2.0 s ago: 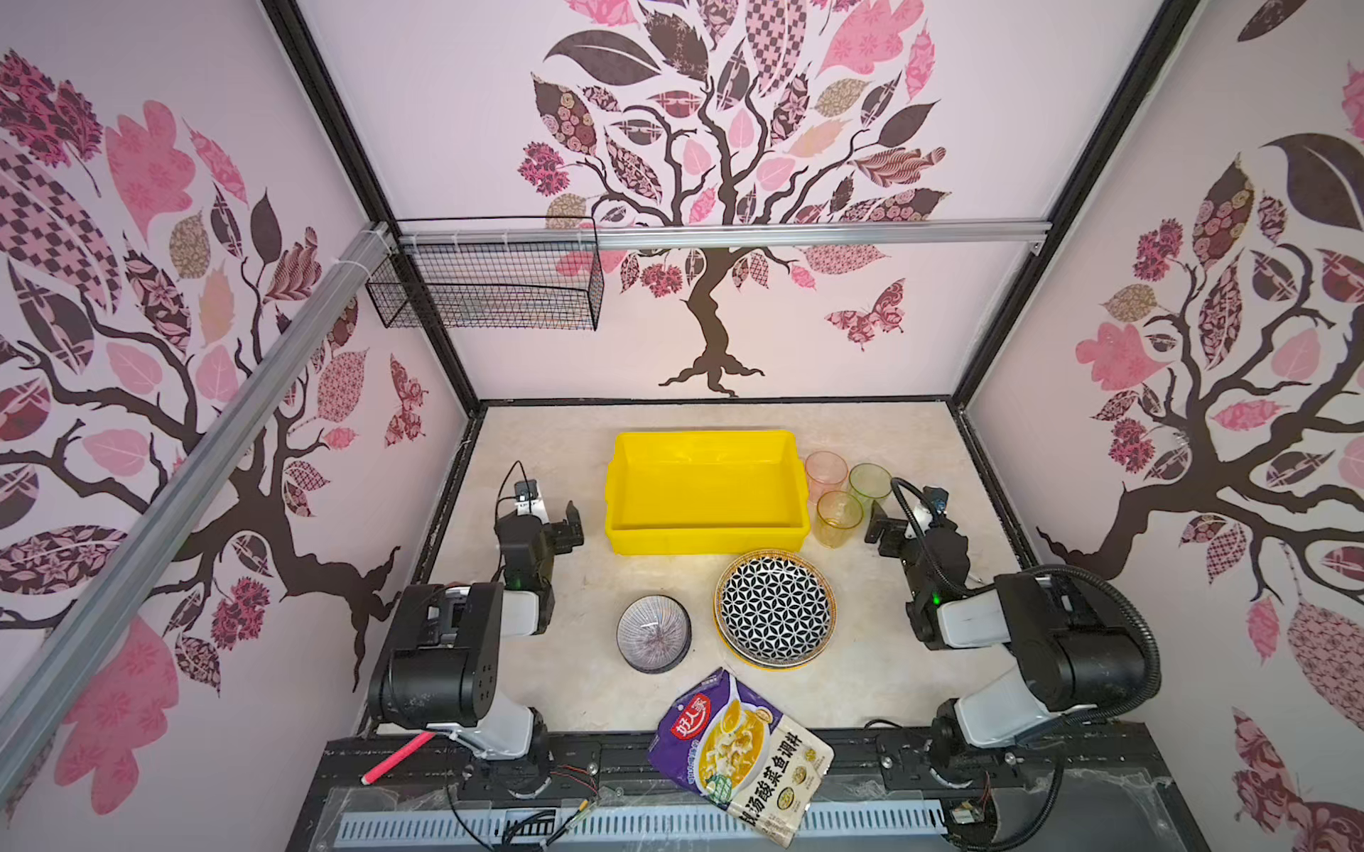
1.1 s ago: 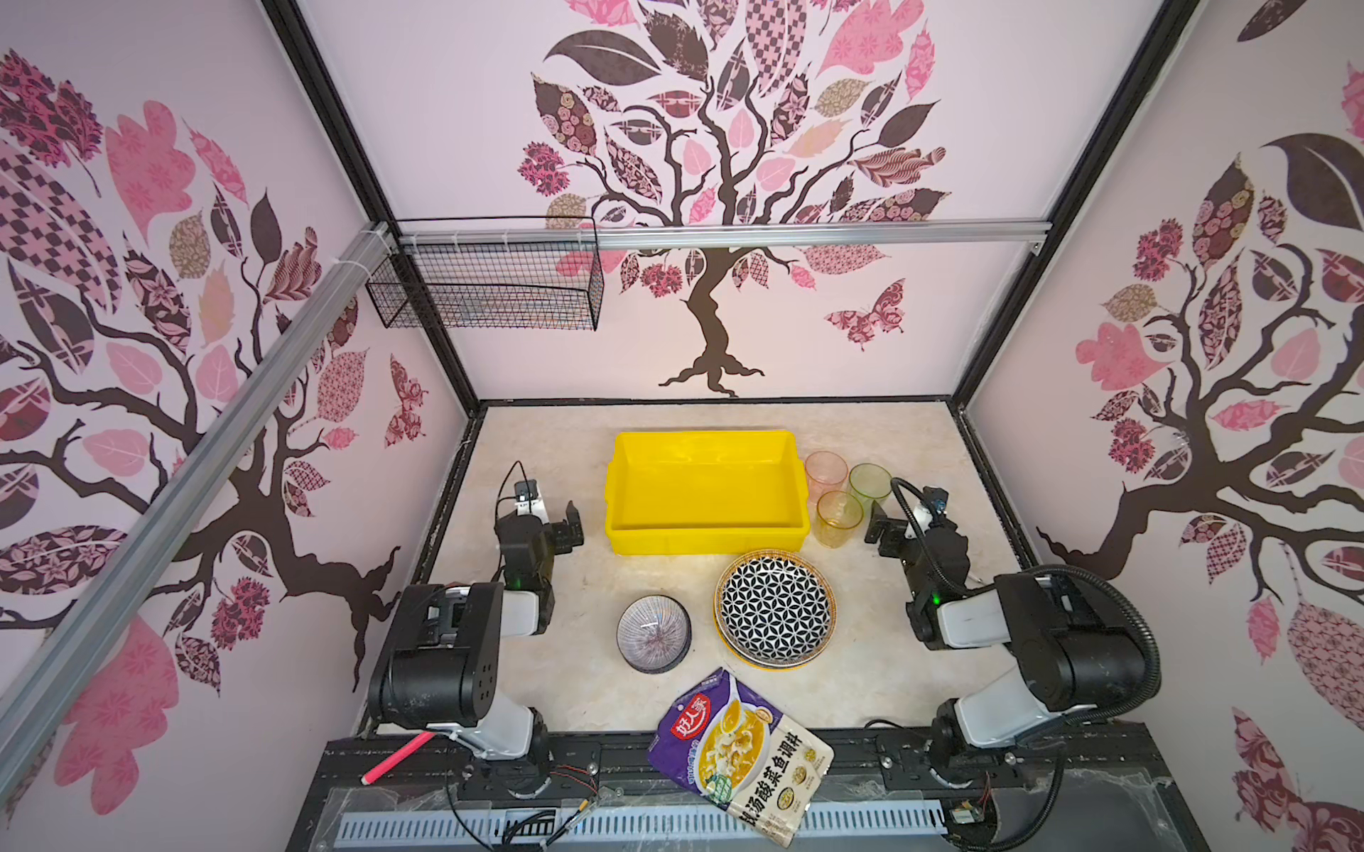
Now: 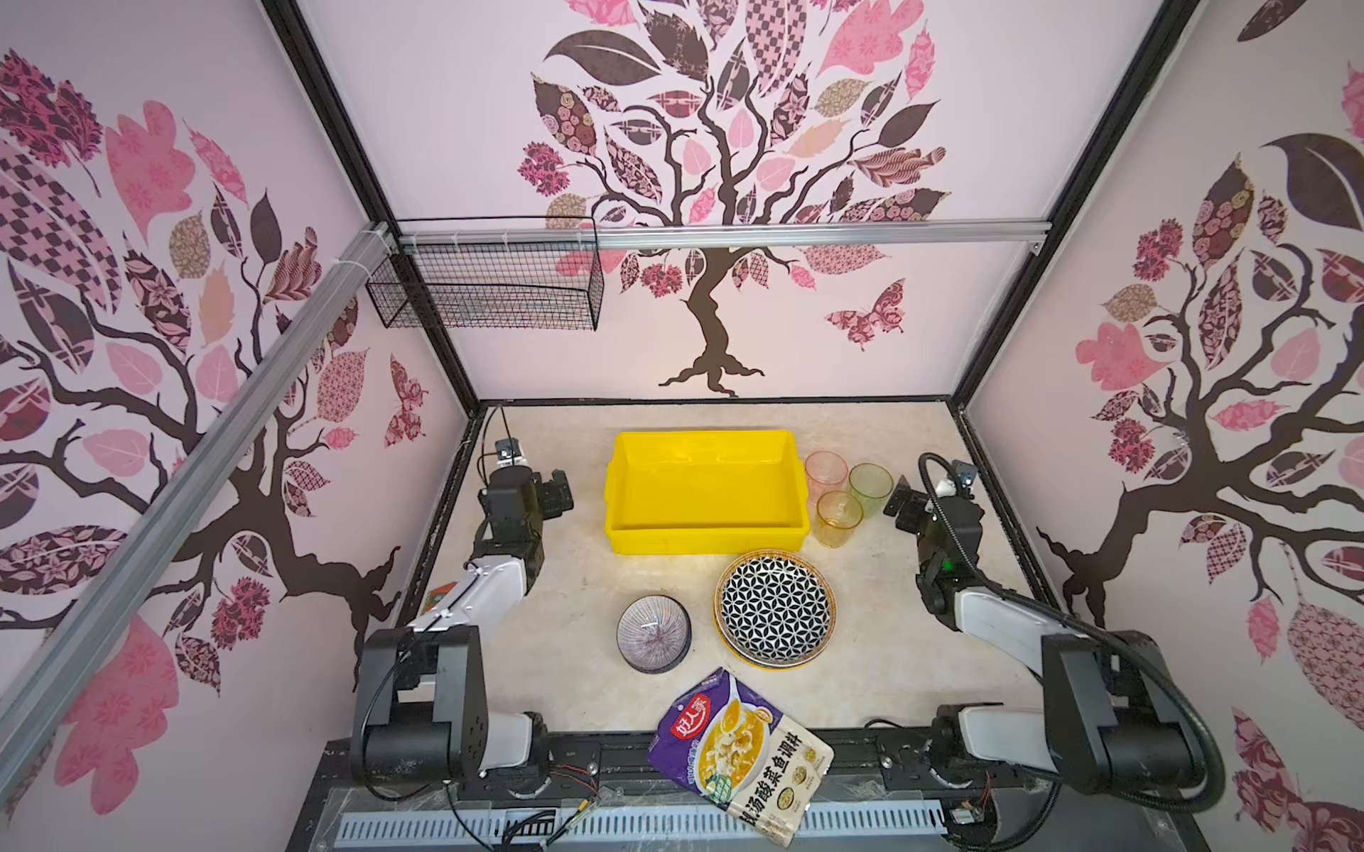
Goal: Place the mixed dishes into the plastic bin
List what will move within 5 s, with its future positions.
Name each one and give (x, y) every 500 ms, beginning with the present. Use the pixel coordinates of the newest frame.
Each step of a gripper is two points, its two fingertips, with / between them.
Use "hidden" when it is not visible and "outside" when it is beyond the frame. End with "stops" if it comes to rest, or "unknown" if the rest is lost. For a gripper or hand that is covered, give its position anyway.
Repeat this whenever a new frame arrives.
robot's left gripper: (505, 485)/(557, 472) (551, 451)/(603, 444) (588, 480)/(634, 476) (624, 506)/(661, 509) (672, 541)/(701, 550) (695, 562)/(712, 569) (705, 574)/(719, 580) (711, 587)/(723, 591) stops
robot's right gripper: (902, 479)/(955, 495) (921, 446)/(974, 473) (866, 492)/(912, 509) (850, 522)/(890, 536) (837, 546)/(872, 558) (831, 562)/(864, 573) (826, 568)/(857, 579) (823, 574)/(855, 584) (821, 579)/(852, 589) stops

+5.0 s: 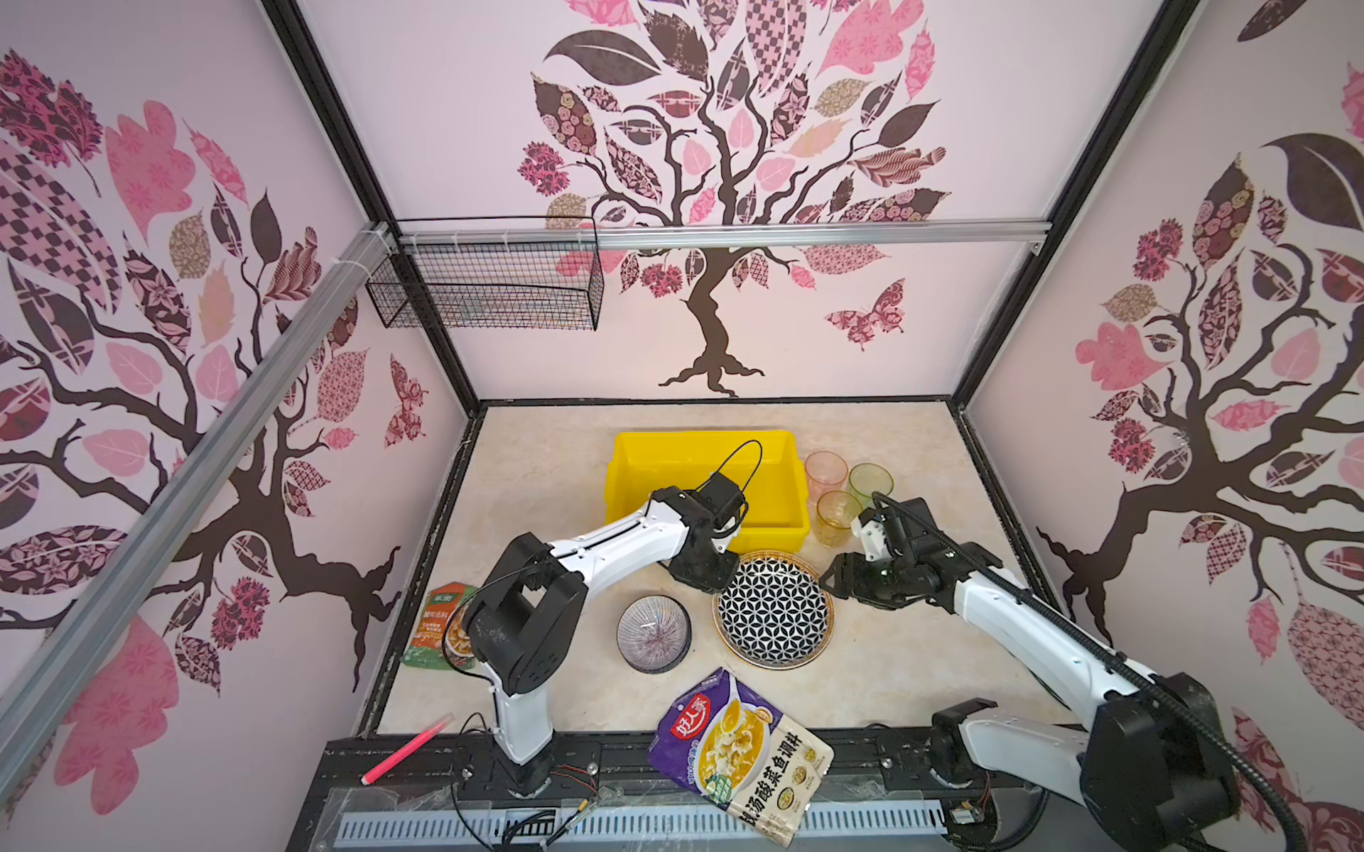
robot's right gripper: (819, 584)/(847, 592) (820, 585)/(846, 592) (820, 586)/(843, 592) (813, 600)/(830, 602) (816, 600)/(828, 601) (817, 604)/(820, 604) stops

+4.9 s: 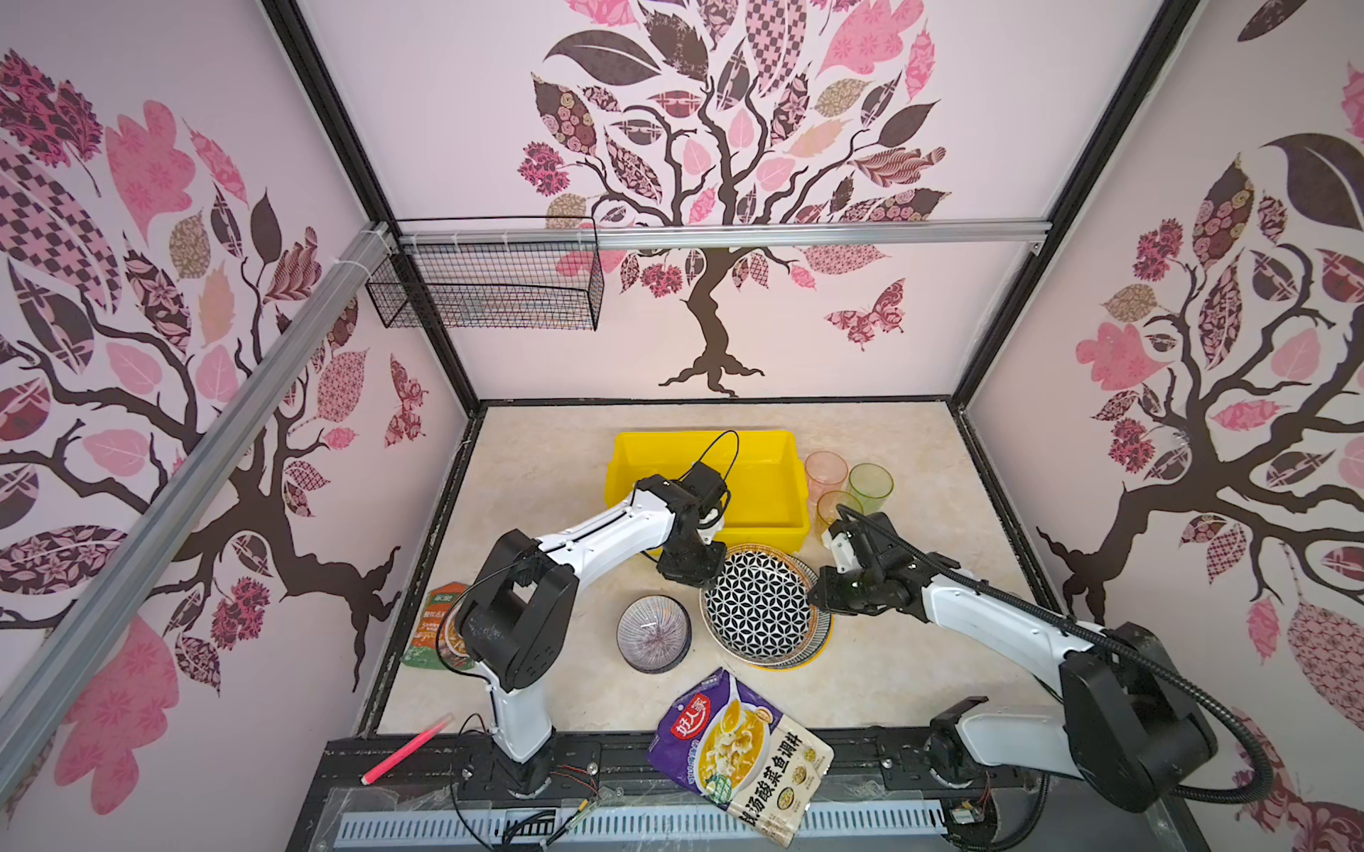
black and white geometric patterned plate: (759, 605) (757, 602) (753, 593) (755, 560) (748, 514) (738, 481) (729, 470) (728, 472) (728, 479) (727, 486) (728, 492)
robot's left gripper: (707, 587)/(711, 587) (709, 579)/(712, 580) (705, 574)/(707, 574) (705, 545)/(708, 545) (694, 506)/(697, 506) (686, 468)/(688, 468) (679, 464)/(682, 464) (681, 464)/(683, 463) (682, 469)/(684, 468) (682, 478)/(684, 478) (682, 489)/(685, 489)
robot's right gripper: (807, 599)/(812, 599) (805, 588)/(815, 589) (811, 564)/(820, 565) (821, 548)/(834, 550) (829, 538)/(845, 540) (826, 532)/(844, 534) (820, 531)/(839, 533) (813, 533)/(832, 535) (807, 535)/(826, 537) stops

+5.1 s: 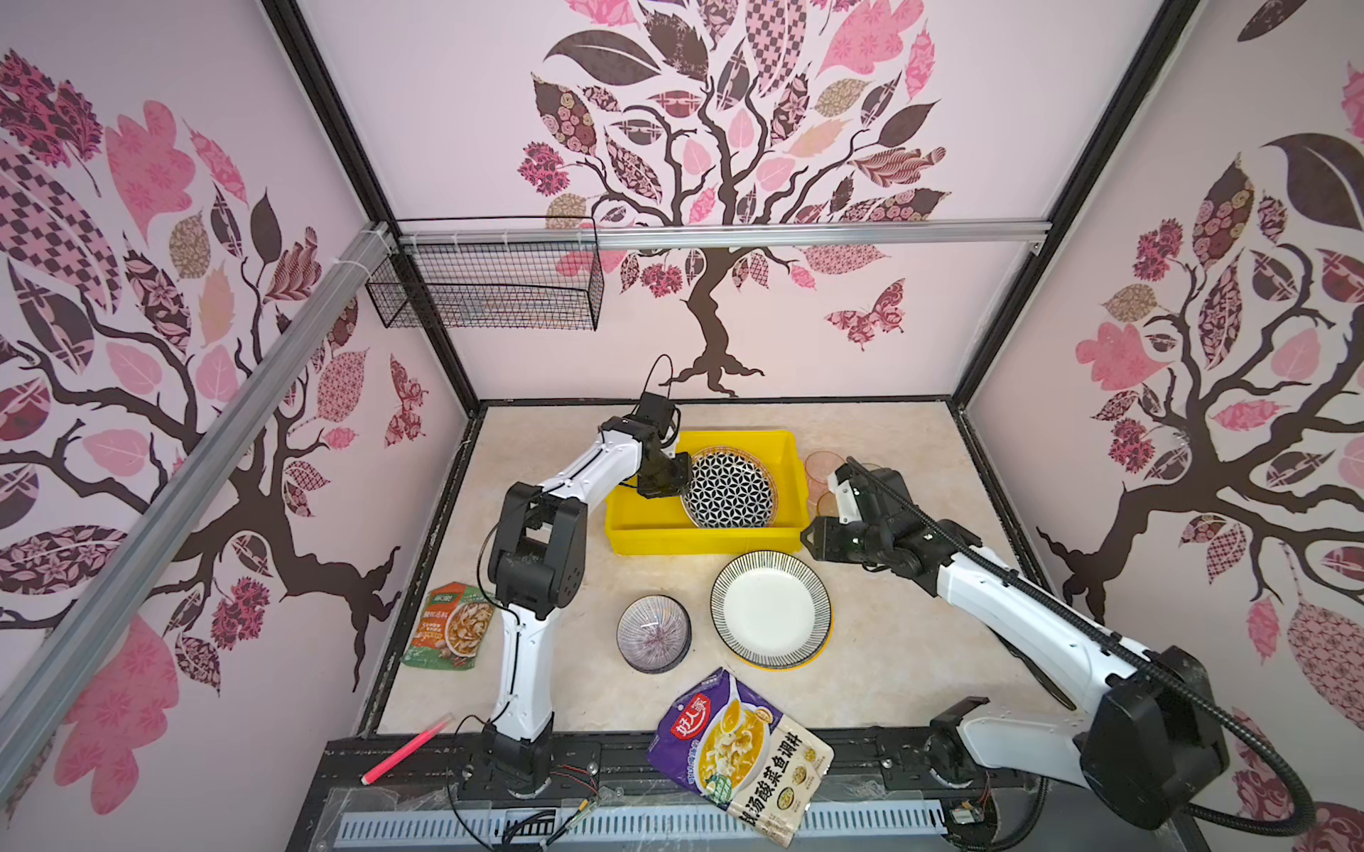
robot's left gripper: (683, 489)/(685, 489) (685, 492)/(687, 492) (683, 498)/(689, 497) (684, 498)/(691, 496) (683, 498)/(693, 495) (673, 481)/(687, 478) (677, 468)/(693, 466) (685, 507)/(702, 508) (690, 541)/(707, 543) (697, 556)/(713, 559) (695, 564)/(713, 568)
robot's right gripper: (800, 538)/(820, 540) (798, 542)/(820, 544) (799, 547)/(821, 549) (801, 553)/(824, 555) (803, 556)/(825, 558) (808, 563)/(830, 564) (818, 580)/(836, 582) (823, 584)/(837, 586) (825, 595)/(837, 597) stops

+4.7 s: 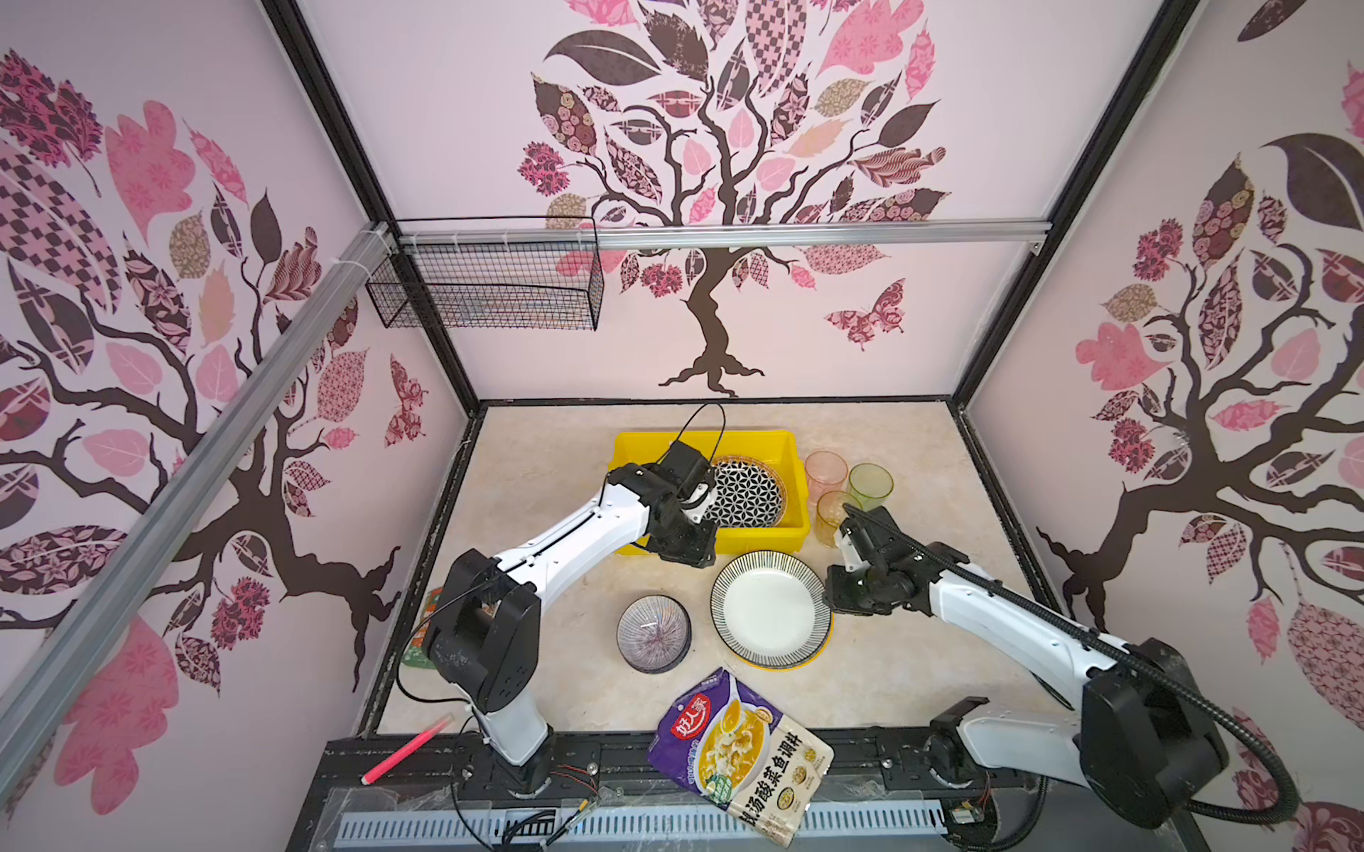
robot's left gripper: (696, 558)/(712, 562) (695, 569)/(713, 573) (700, 582)/(718, 586) (702, 586)/(720, 590) (700, 588)/(718, 593) (700, 589)/(717, 593) (701, 587)/(717, 591) stops

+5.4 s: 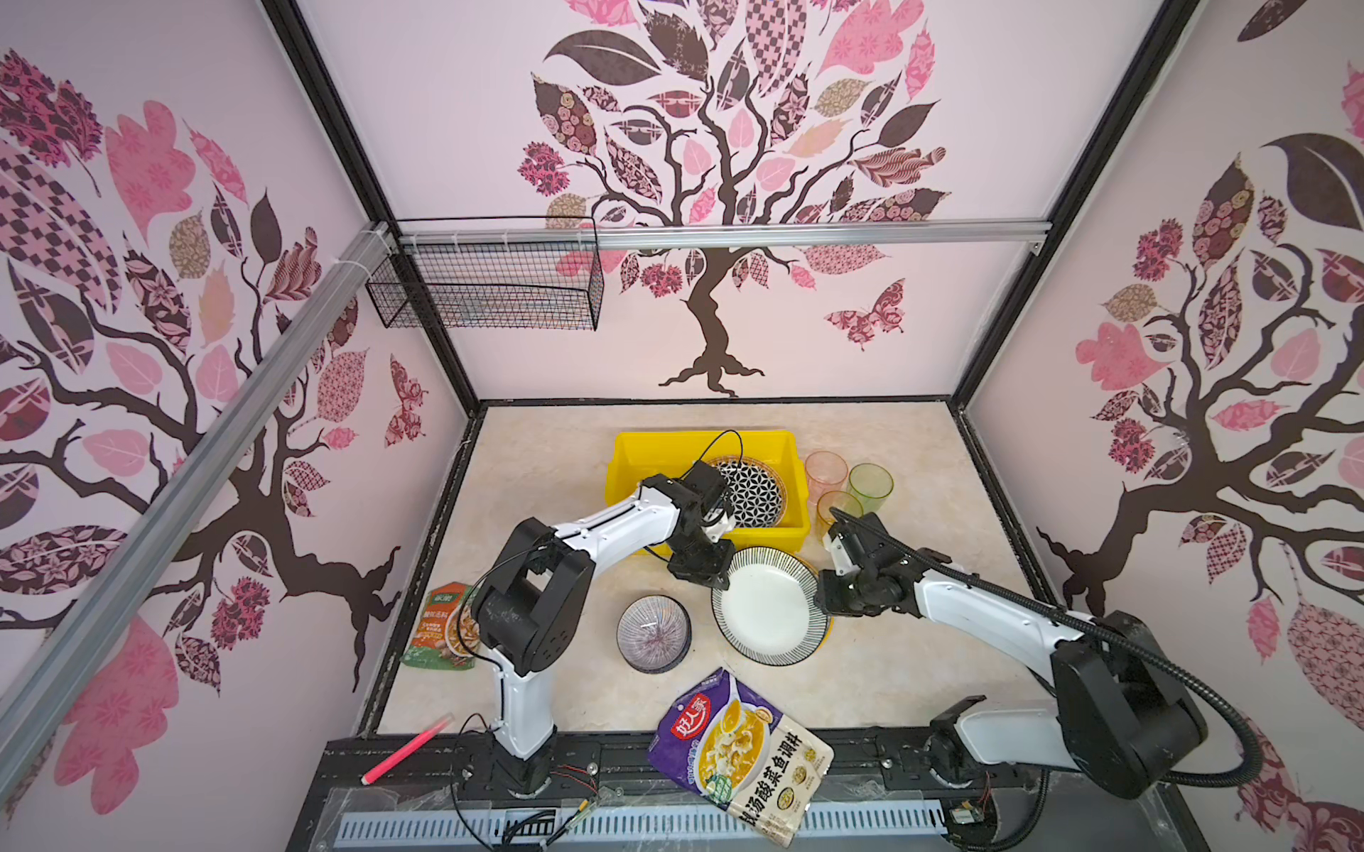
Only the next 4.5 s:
white plate with striped rim: (769, 605) (767, 604) (763, 598) (759, 589) (754, 579) (747, 549) (739, 515) (727, 480) (720, 475) (716, 477)
robot's left gripper: (721, 587)/(724, 587) (723, 586)/(726, 587) (716, 580)/(719, 580) (713, 577)/(715, 577) (707, 562)/(710, 562) (707, 533)/(710, 533) (686, 503)/(688, 503) (679, 477)/(681, 477) stops
robot's right gripper: (814, 602)/(822, 603) (808, 596)/(826, 597) (807, 577)/(827, 578) (814, 569)/(837, 570) (815, 567)/(841, 568) (812, 557)/(839, 558) (811, 547)/(840, 548) stops

